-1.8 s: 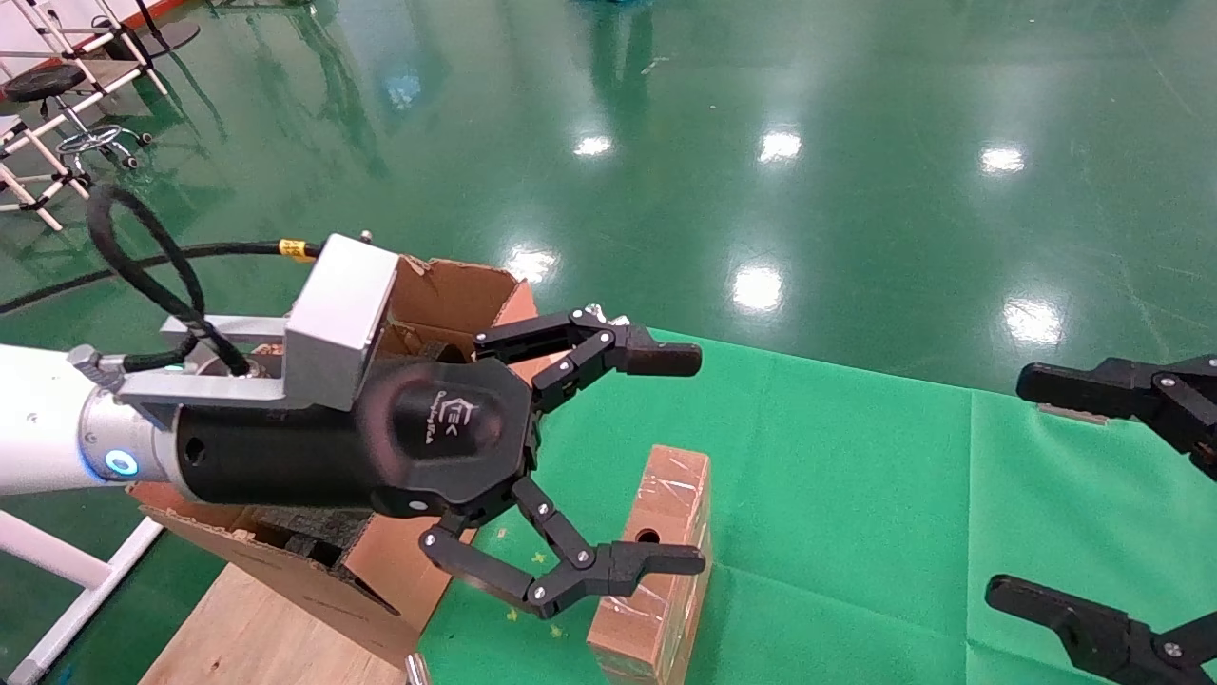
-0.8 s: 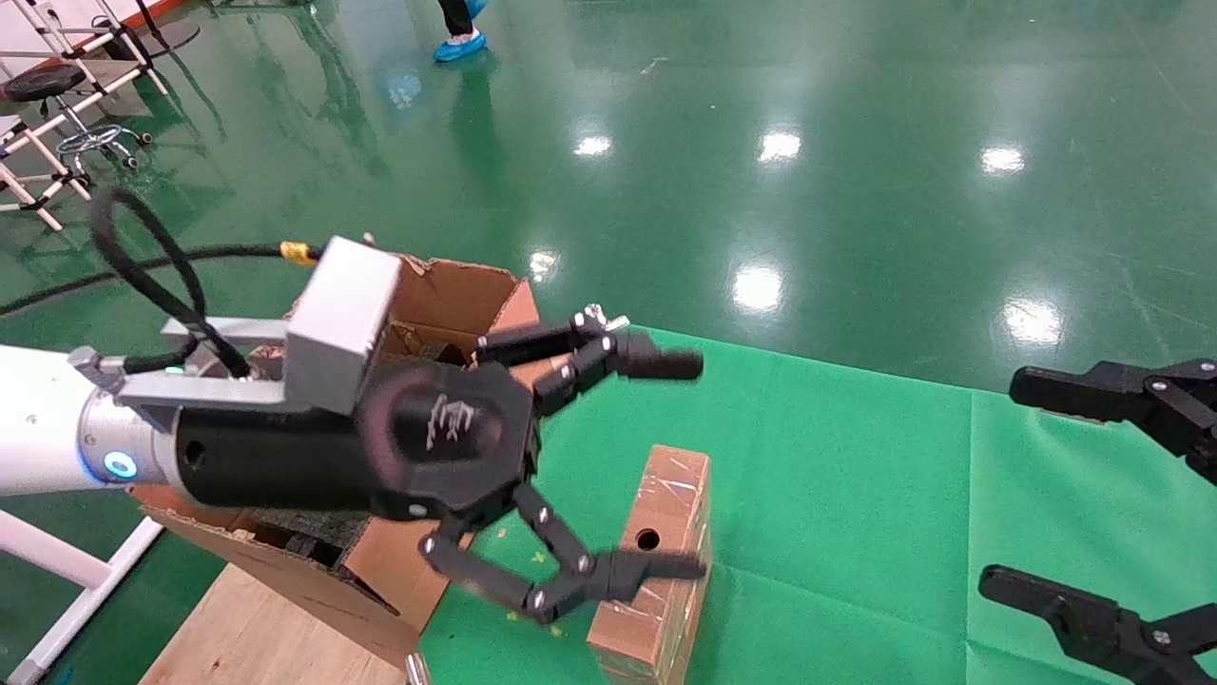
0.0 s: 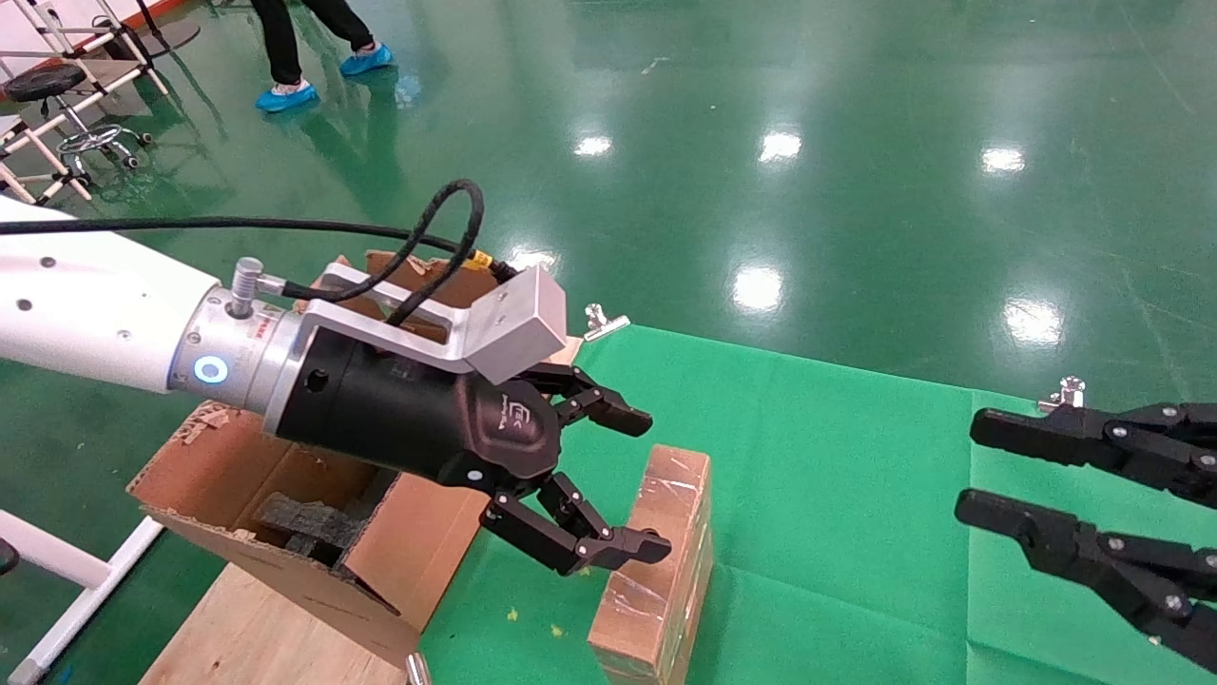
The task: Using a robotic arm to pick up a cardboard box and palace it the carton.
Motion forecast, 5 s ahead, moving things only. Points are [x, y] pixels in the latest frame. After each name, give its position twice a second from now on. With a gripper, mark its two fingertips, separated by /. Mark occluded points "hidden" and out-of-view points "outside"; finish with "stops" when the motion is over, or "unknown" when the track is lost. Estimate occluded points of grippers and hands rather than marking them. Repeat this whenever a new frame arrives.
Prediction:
small taped cardboard box: [654, 569] [654, 569] [654, 569] [654, 569] [654, 569] [653, 569] [652, 569] [650, 569] [658, 572] [605, 262] [444, 213]
robot's left gripper: [663, 546]/[653, 441] [678, 558]/[653, 469] [692, 576]/[651, 495] [710, 582]/[648, 511] [715, 595]/[645, 529] [706, 600]/[638, 536] [704, 599]/[640, 538] [696, 595]/[650, 550] [684, 545]/[664, 528] [610, 233]/[597, 226] [381, 102]/[368, 96]
robot's right gripper: [1158, 575]/[1170, 481] [1151, 536]/[1154, 510] [1151, 527]/[1152, 517] [1151, 527]/[1152, 517] [1151, 527]/[1152, 517] [1151, 527]/[1153, 516] [1152, 548]/[1159, 498] [1171, 600]/[1186, 464] [1202, 645]/outside [1212, 657]/outside [1212, 657]/outside

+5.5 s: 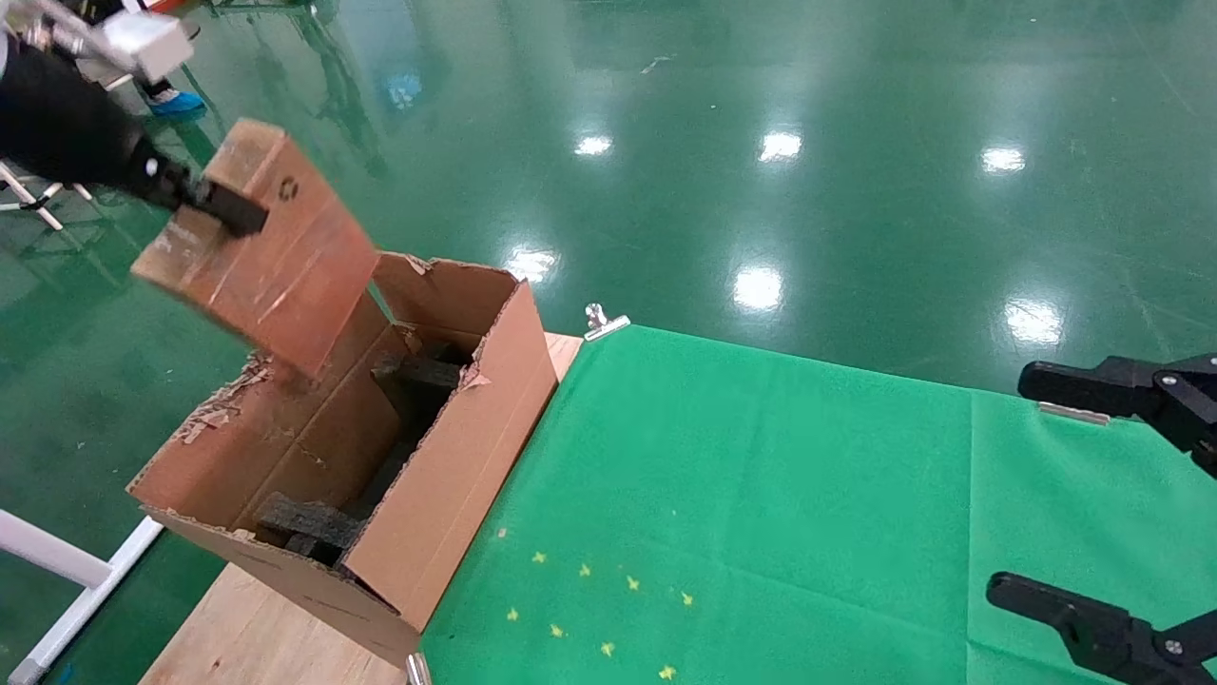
small taped cardboard box: [261, 249] [245, 335] [259, 331] [275, 365] [291, 399] [294, 416] [297, 429] [307, 441] [314, 452] stops
robot's left gripper: [271, 229]/[259, 225] [244, 298]/[232, 295] [275, 293]/[264, 290] [294, 317]/[284, 313] [285, 364]/[276, 361] [281, 387]/[272, 384] [288, 406]/[279, 403] [302, 434]/[293, 430] [317, 459]/[309, 456] [322, 466]/[315, 464] [322, 458]/[305, 453]

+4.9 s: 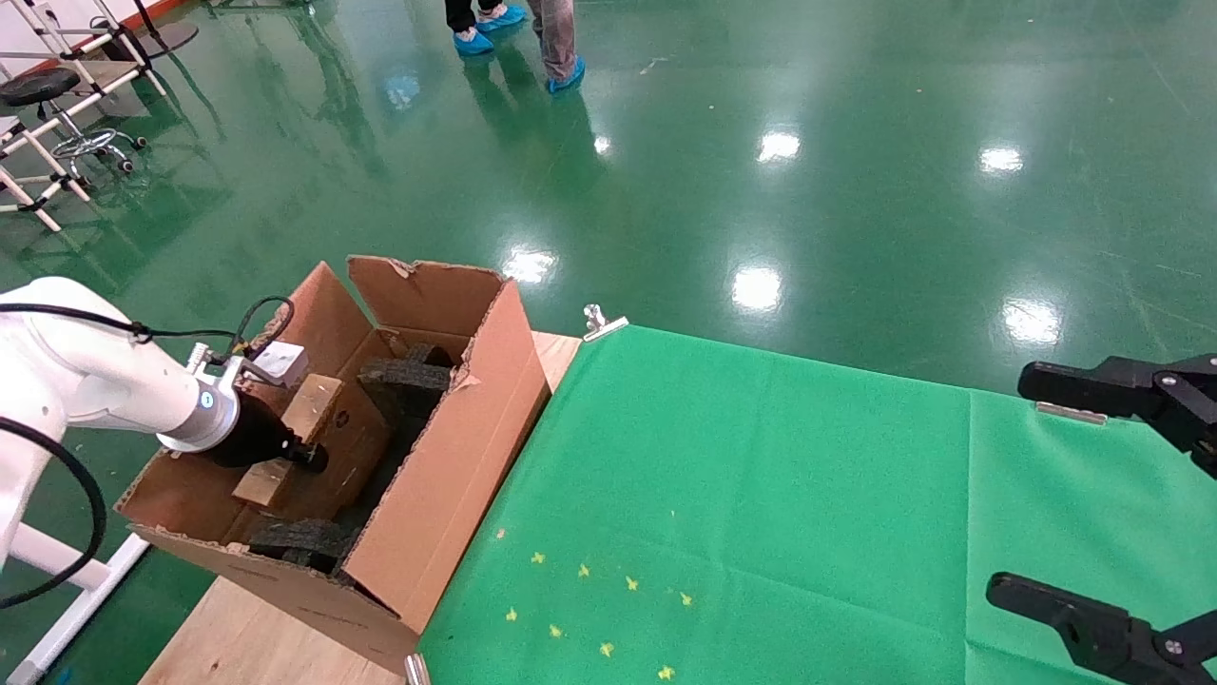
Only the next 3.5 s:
small taped cardboard box: [318, 455] [323, 443] [336, 457] [349, 470] stops
robot's left gripper: [322, 461]/[309, 457] [326, 439]/[292, 429] [355, 368]/[301, 356] [446, 205]/[394, 217] [510, 143]/[464, 167] [599, 208]/[556, 211] [667, 282]/[632, 250] [697, 378]/[677, 294]

